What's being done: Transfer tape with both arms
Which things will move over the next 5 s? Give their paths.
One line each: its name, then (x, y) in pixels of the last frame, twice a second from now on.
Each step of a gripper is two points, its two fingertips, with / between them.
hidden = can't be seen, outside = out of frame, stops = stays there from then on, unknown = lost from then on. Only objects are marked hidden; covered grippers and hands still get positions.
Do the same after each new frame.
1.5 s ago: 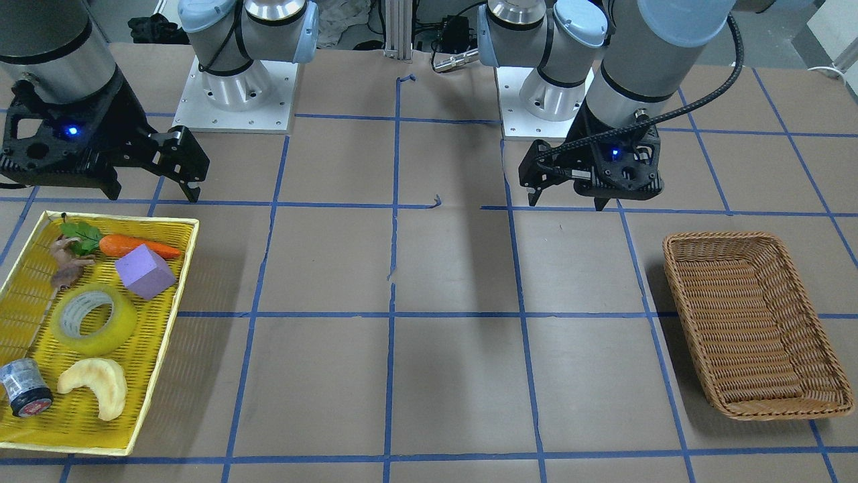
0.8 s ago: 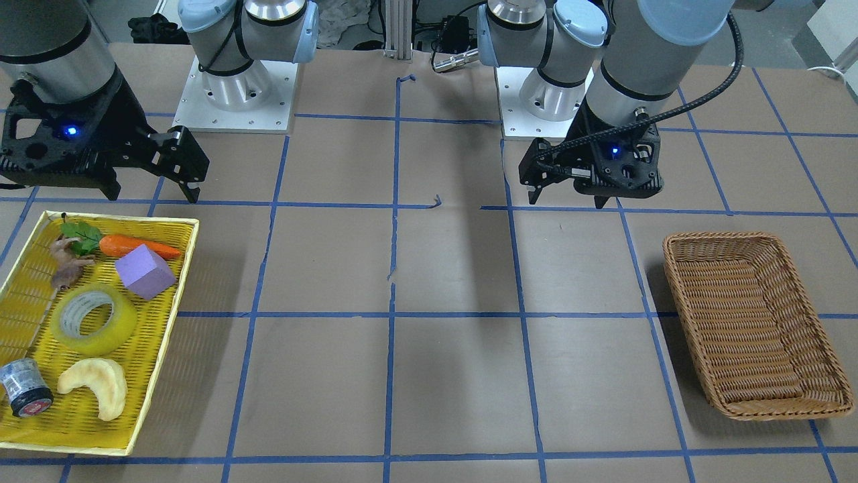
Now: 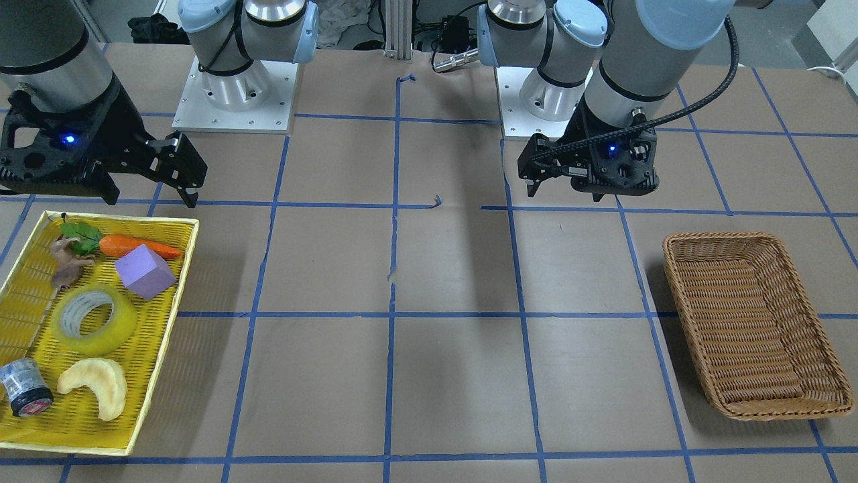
yellow tape roll: (94, 319) (94, 319) (94, 319) (94, 319) (94, 319) (94, 319) (84, 319) (69, 319) (165, 321) (265, 324) (364, 326)
robot's right gripper: (191, 201)/(119, 199) (176, 212)/(102, 209) (100, 247)/(22, 253) (56, 298)/outside (74, 318)/(15, 338) (84, 320)/(37, 336) (72, 325)/(58, 329) (43, 327)/(29, 331) (56, 338)/(41, 342) (210, 339)/(195, 340) (343, 324)/(330, 325)

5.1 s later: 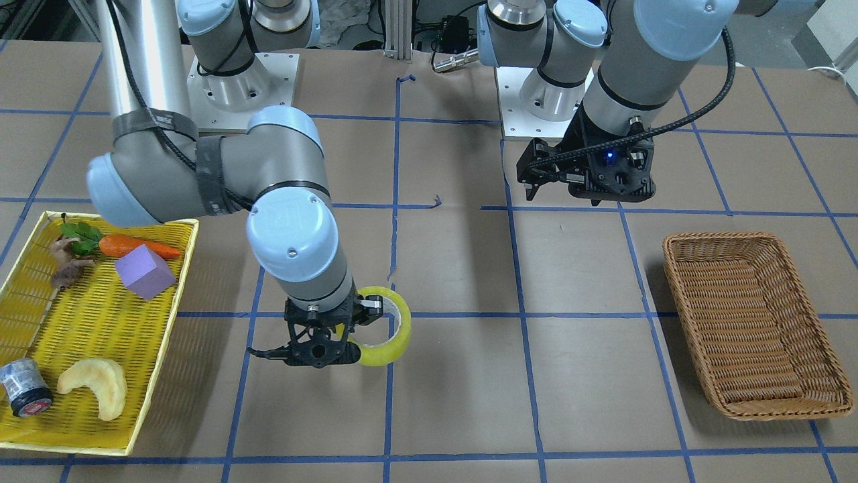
yellow tape roll: (375, 326) (388, 356) (401, 385) (396, 386) (391, 386) (391, 386) (391, 386) (391, 386) (391, 386) (391, 386) (397, 381)
robot's left gripper: (589, 201)/(531, 197) (589, 203)/(531, 199) (588, 203)/(530, 199) (588, 203)/(530, 199) (588, 210)/(529, 206) (567, 262)/(505, 256) (510, 329)/(450, 321) (463, 376)/(406, 366) (453, 381)/(401, 375) (451, 383)/(401, 378) (442, 384)/(407, 381)
robot's right gripper: (351, 324)/(338, 325) (383, 357)/(371, 358) (378, 380)/(366, 379) (372, 380)/(351, 379) (341, 344)/(281, 340) (237, 226)/(168, 224) (213, 167)/(143, 165) stops

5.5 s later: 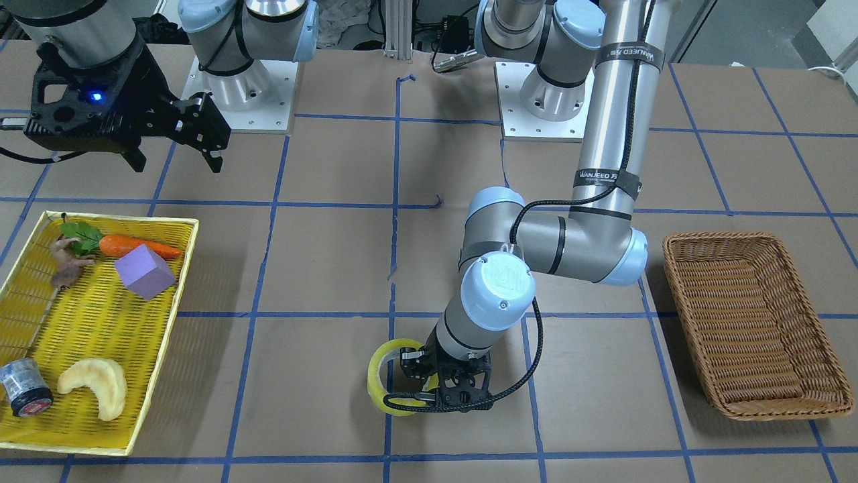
yellow tape roll: (402, 376) (498, 356) (610, 326) (734, 290) (744, 295) (742, 303) stops
robot's left gripper: (437, 380)/(424, 379) (513, 364)/(500, 365) (640, 317)/(628, 321) (763, 283)/(752, 286) (779, 296)/(768, 298) (801, 304)/(761, 313) (833, 305)/(776, 315) (749, 285)/(692, 289) (638, 233)/(579, 231) (616, 209)/(556, 206) (608, 205)/(548, 200)

